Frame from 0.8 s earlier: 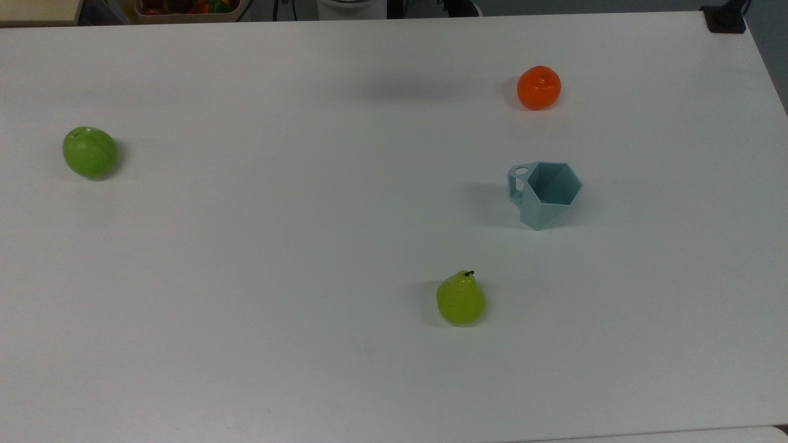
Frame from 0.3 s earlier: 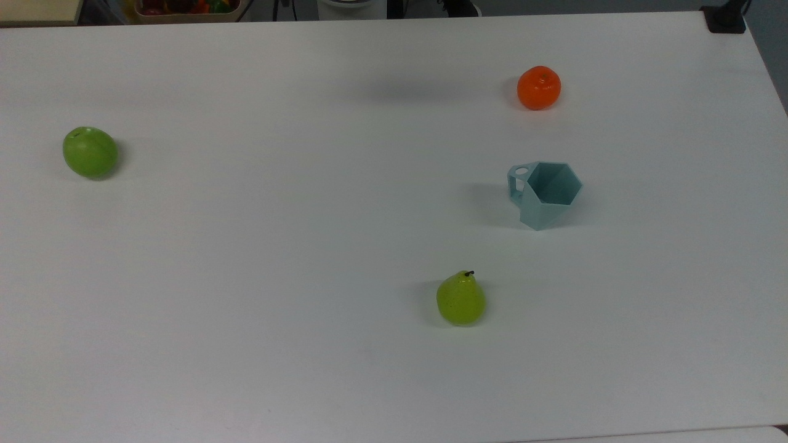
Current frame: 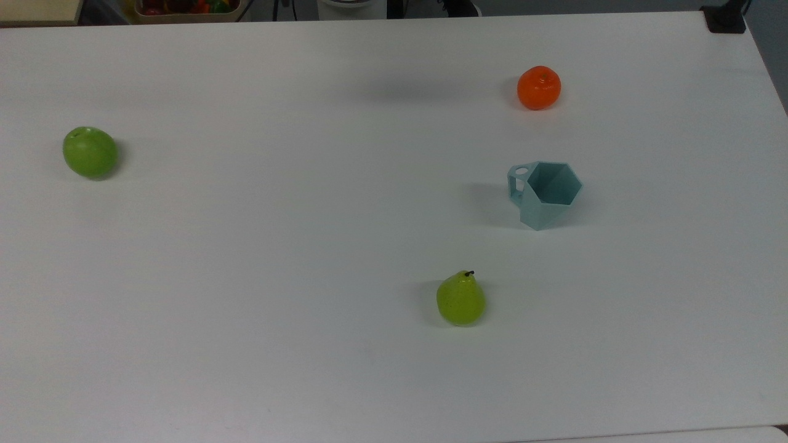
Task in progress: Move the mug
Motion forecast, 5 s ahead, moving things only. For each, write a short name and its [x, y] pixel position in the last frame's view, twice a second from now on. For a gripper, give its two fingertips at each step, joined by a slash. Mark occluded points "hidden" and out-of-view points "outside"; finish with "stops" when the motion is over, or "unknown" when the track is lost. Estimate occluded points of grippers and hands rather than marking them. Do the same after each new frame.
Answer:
teal hexagonal mug: [545, 194] [545, 194] [545, 194] [545, 194] [545, 194] [545, 194] [547, 196] [549, 198] [548, 199] [541, 189] [497, 142]
gripper: [290, 3]/outside [300, 10]/[368, 1] [353, 40]/[412, 11] [437, 90]/[479, 61] [477, 140]/[509, 114] [498, 172]/[524, 148] [499, 189]/[523, 166] [505, 189]/[523, 172] [510, 186]/[518, 178] [502, 180]/[511, 172] [463, 116]/[475, 110]

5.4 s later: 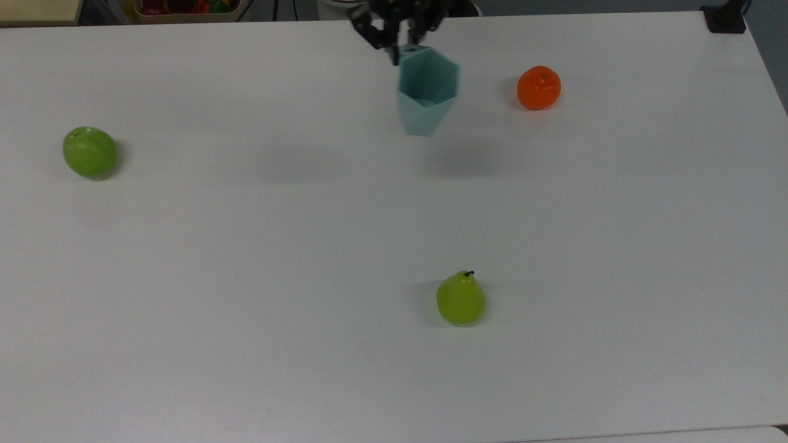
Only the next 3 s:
teal hexagonal mug: [427, 91] [315, 101] [276, 127] [276, 145] stops
gripper: [395, 61]/[409, 57] [297, 69]/[311, 66] [266, 97]/[279, 96] [266, 118]/[279, 117] [258, 117]/[291, 116] [254, 97]/[305, 93] [275, 29]/[338, 35]

